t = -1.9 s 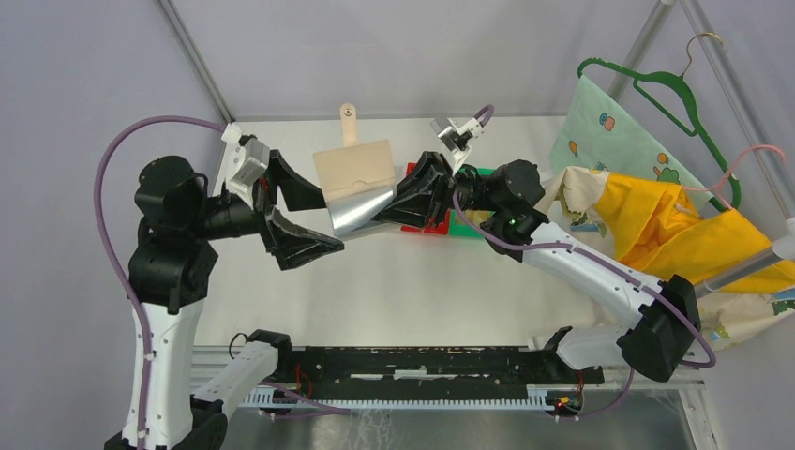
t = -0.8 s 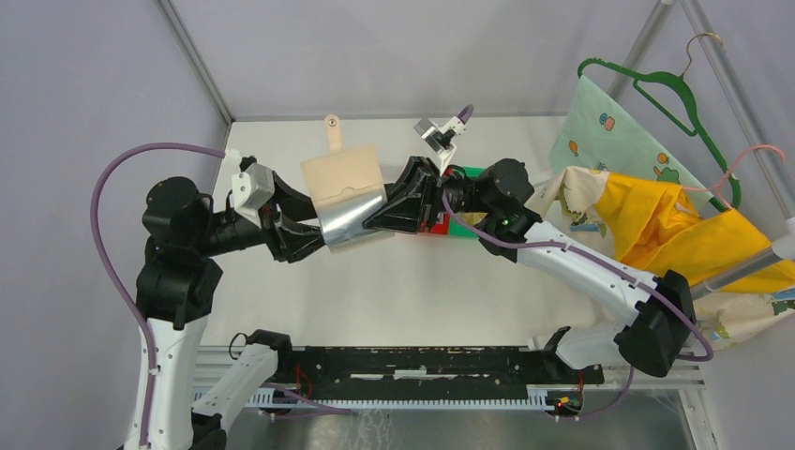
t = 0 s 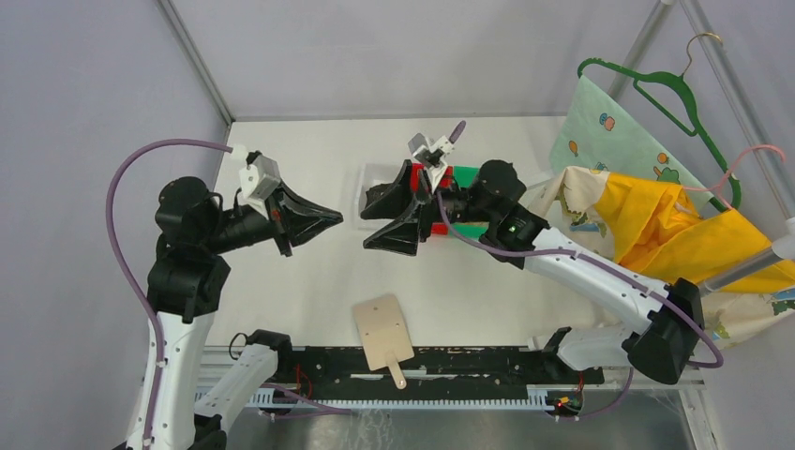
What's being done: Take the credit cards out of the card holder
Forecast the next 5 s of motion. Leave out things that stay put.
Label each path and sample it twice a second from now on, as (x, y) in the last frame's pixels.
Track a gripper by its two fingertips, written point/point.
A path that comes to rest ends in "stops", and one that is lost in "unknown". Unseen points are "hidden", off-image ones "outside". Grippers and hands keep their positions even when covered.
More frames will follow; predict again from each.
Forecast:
beige card holder: (384, 332) (385, 330) (387, 328) (393, 320) (399, 310) (395, 305) (380, 303) (374, 301) stops
robot's left gripper: (343, 212)/(343, 212) (340, 210)/(340, 210) (286, 183)/(286, 183) (291, 182)/(291, 182) (304, 207)/(304, 208) (342, 277)/(342, 291) (343, 284)/(344, 303) (353, 279)/(354, 310) (353, 281)/(353, 281) stops
robot's right gripper: (364, 241)/(362, 214) (384, 330)/(399, 296) (350, 347)/(362, 313) (375, 329)/(378, 321) (395, 303)/(395, 303) (387, 293)/(387, 293) (369, 283)/(369, 283) (363, 284)/(363, 284) (363, 286)/(371, 274) (369, 288)/(380, 271) (368, 292)/(377, 279)

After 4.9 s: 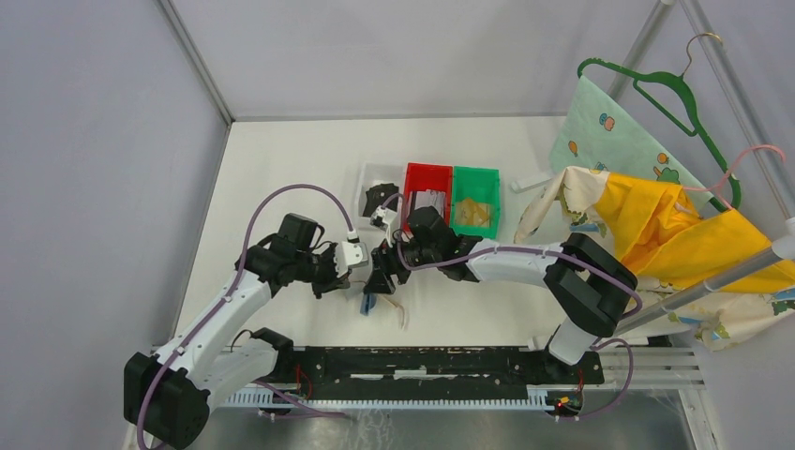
beige card holder: (374, 297) (374, 296) (374, 296) (376, 291) (375, 291) (370, 299) (363, 301) (363, 281) (361, 273) (359, 267) (356, 279)
robot's left gripper: (349, 285)/(349, 285) (348, 285)/(348, 285) (348, 286)/(348, 286) (349, 284)/(349, 284) (348, 288)/(348, 288) (346, 274)/(350, 294) (346, 288)/(346, 288) (348, 264)/(348, 264) (344, 266)/(344, 266) (346, 261)/(346, 261) (344, 246)/(348, 267)
robot's right gripper: (365, 289)/(375, 274) (371, 291)/(377, 281) (376, 297)/(383, 283) (379, 288)/(386, 278) (377, 286)/(378, 285) (374, 296)/(374, 296) (371, 306)/(377, 296) (364, 282)/(376, 262) (373, 260)/(390, 237) (363, 272)/(378, 245) (363, 274)/(364, 271)

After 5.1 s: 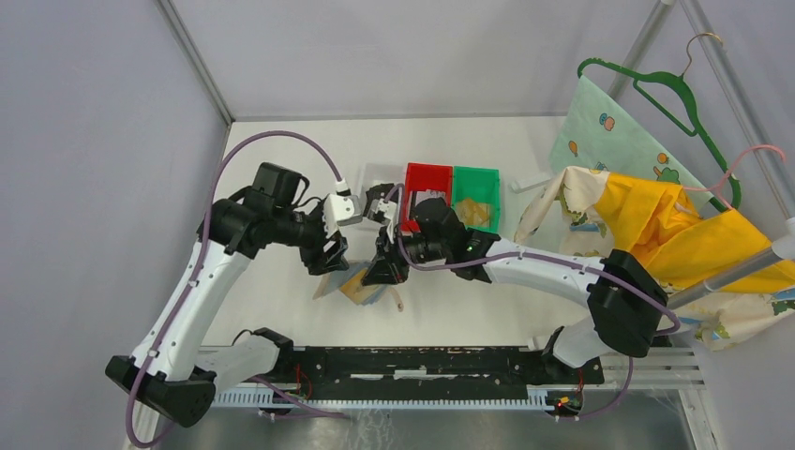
beige card holder: (355, 281) (361, 268) (368, 270) (367, 272) (363, 260) (367, 231) (374, 201) (374, 213) (371, 227) (367, 237) (368, 235)
gold credit card: (359, 287) (359, 278) (370, 279) (370, 288) (368, 278) (368, 252) (370, 224) (368, 228) (360, 240) (352, 246) (353, 244)
robot's left gripper: (343, 240)/(349, 266) (335, 235)/(346, 266) (353, 262)/(353, 262) (355, 271)/(355, 271) (359, 244)/(361, 278) (356, 209)/(368, 245) (372, 222)/(373, 225) (364, 234)/(365, 237) (353, 245)/(354, 248) (343, 251)/(344, 255) (342, 253)/(342, 257)
robot's right gripper: (364, 278)/(364, 276) (365, 270)/(365, 268) (375, 273)/(375, 271) (371, 271)/(368, 259) (358, 259)/(358, 259) (379, 197)/(379, 197) (389, 185)/(389, 185) (368, 206)/(370, 188) (377, 234)/(377, 221) (384, 241)/(384, 221) (371, 246)/(370, 240)

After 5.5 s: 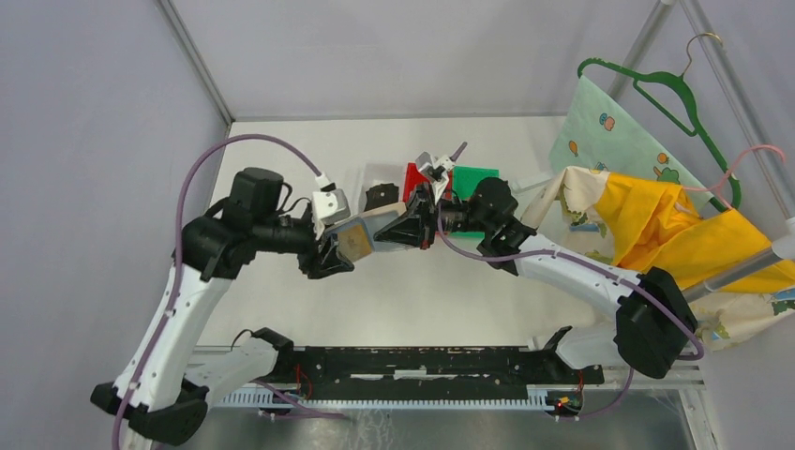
beige card holder: (370, 232) (377, 234) (385, 236) stops
gold credit card: (354, 241) (362, 239) (371, 237) stops
robot's left gripper: (349, 244)/(355, 265) (366, 244)/(367, 248) (369, 253)/(370, 256) (366, 252)/(368, 255) stops
robot's right gripper: (374, 235)/(374, 235) (386, 232)/(386, 232) (411, 212)/(411, 192) (419, 221)/(417, 199) (395, 245)/(393, 235) (386, 244)/(382, 239) (379, 242)/(378, 242) (381, 240)/(381, 240) (387, 241)/(387, 241) (389, 245)/(387, 237) (377, 237)/(377, 233)

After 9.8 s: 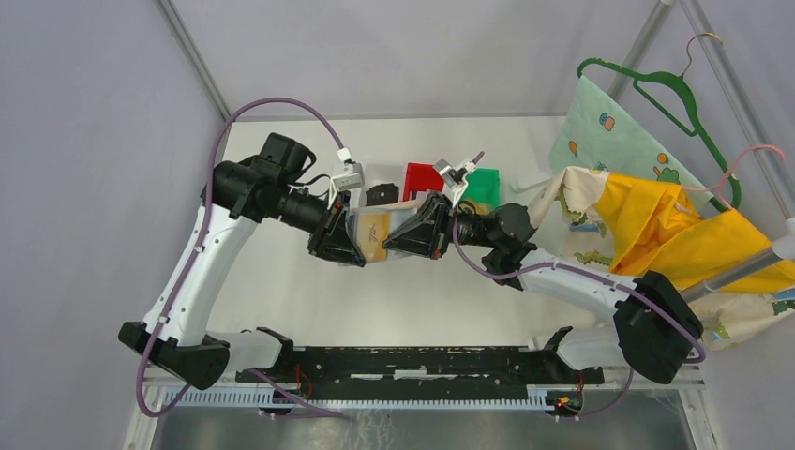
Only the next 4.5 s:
beige card holder: (384, 232) (386, 237) (390, 238) (393, 238) (391, 234) (384, 225) (380, 216) stops
gold credit card: (373, 236) (380, 240) (388, 241) (395, 242) (403, 237) (440, 214) (467, 204) (472, 209) stops
robot's left gripper: (366, 256)/(366, 262) (370, 254)/(370, 262) (370, 257)/(370, 259) (371, 256)/(371, 259) (372, 253)/(372, 256) (368, 240)/(369, 242) (363, 231)/(364, 233) stops
robot's right gripper: (382, 242)/(382, 242) (389, 245)/(389, 245) (396, 248)/(396, 248) (404, 249)/(403, 247) (401, 246)/(401, 246) (447, 218)/(447, 218) (473, 206)/(473, 206) (478, 211)/(478, 211) (470, 207)/(481, 207) (435, 194)/(457, 185)

